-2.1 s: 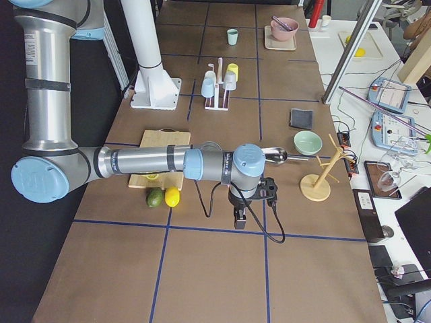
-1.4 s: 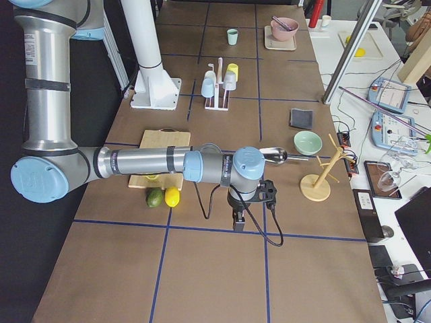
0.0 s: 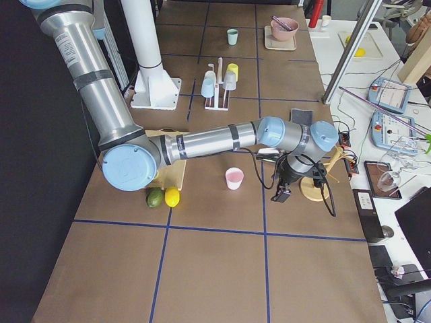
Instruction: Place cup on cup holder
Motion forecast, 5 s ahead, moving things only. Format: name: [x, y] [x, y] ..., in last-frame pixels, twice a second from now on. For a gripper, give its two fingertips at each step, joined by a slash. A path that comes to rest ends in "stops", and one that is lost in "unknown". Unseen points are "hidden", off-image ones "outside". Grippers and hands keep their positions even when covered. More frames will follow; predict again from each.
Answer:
pink cup: [234, 178] [234, 178] [234, 178] [234, 178] [234, 178] [233, 179] [233, 179] [233, 179] [235, 179] [240, 175] [249, 166]
robot's left gripper: outside/[238, 2] outside/[239, 1] [247, 10]/[243, 15] [246, 21]/[242, 27] [242, 26]/[239, 32] [240, 30]/[237, 36] [240, 33]/[236, 38] [237, 36]/[234, 41] [235, 37]/[232, 43] [233, 37]/[230, 43] [231, 37]/[228, 44]
robot's right gripper: [273, 179]/[273, 200] [277, 169]/[275, 188] [274, 163]/[270, 180] [257, 164]/[255, 180] [244, 168]/[242, 183] [235, 172]/[235, 188] [230, 175]/[231, 191] [230, 175]/[230, 191] [230, 178]/[230, 190] [238, 173]/[239, 185] [251, 160]/[254, 173]

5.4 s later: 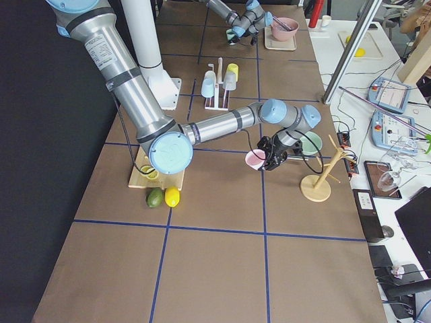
pink cup: [256, 159] [264, 152] [272, 145] [280, 135] [282, 118] [280, 95] [276, 75] [269, 65] hidden hidden hidden
mint green cup: [232, 36] [236, 33] [241, 30] [249, 34] [252, 33] [253, 28] [251, 25] [239, 29] [221, 33] [215, 36] [211, 41]
robot's left gripper: [230, 38]/[227, 43] [230, 36]/[228, 40] [239, 32]/[236, 35] [249, 35]/[244, 37] [255, 42]/[248, 43] [256, 34]/[248, 37] [257, 29]/[248, 32] [247, 32]/[237, 34] [228, 36]/[218, 36] [219, 37]/[208, 37] [218, 46]/[208, 48]
robot's right gripper: [259, 155]/[264, 167] [266, 147]/[272, 158] [271, 140]/[279, 151] [279, 132]/[289, 140] [284, 114]/[295, 122] [280, 88]/[291, 95] [271, 67]/[283, 74] [259, 56]/[271, 62] [238, 46]/[249, 52] [227, 52]/[239, 58] [227, 58]/[238, 64]

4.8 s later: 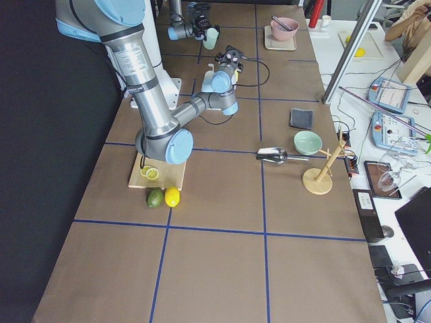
mint green cup: [211, 38] [212, 46] [213, 52] [213, 55] [213, 58] [212, 62] [210, 66] [209, 69] stops
robot's left gripper: [217, 41]/[207, 44] [220, 51]/[210, 54] [220, 53]/[210, 56] [220, 58]/[209, 60] [220, 60]/[210, 63] [220, 60]/[209, 63] [221, 58]/[207, 62] [221, 55]/[207, 59] [223, 40]/[208, 43] [229, 32]/[214, 36] [237, 43]/[223, 48]
robot's right gripper: [227, 56]/[238, 62] [229, 62]/[239, 68] [233, 64]/[243, 70] [229, 65]/[239, 71] [226, 69]/[236, 75] [225, 69]/[235, 75] [224, 69]/[238, 77] [226, 68]/[240, 77] [244, 67]/[258, 75] [263, 70]/[276, 80] [273, 85]/[283, 98]

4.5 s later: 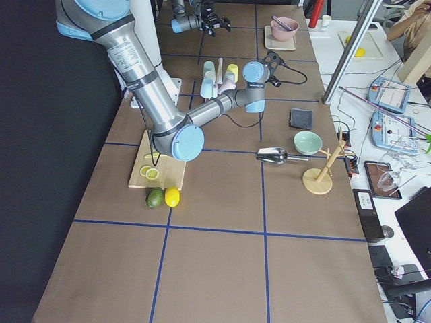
robot's left gripper: [229, 33]/[215, 37] [237, 44]/[224, 49] [242, 44]/[230, 48] [240, 42]/[232, 47] [244, 33]/[237, 40] [251, 14]/[246, 22] [247, 1]/[244, 6] outside outside outside outside
robot's right gripper: [264, 71]/[277, 81] [274, 87]/[283, 99] [275, 108]/[281, 120] [273, 118]/[280, 130] [276, 131]/[283, 144] [273, 161]/[275, 179] [256, 191]/[255, 212] [233, 201]/[230, 224] [219, 211]/[218, 235] [211, 221]/[209, 246] [211, 222]/[208, 247]

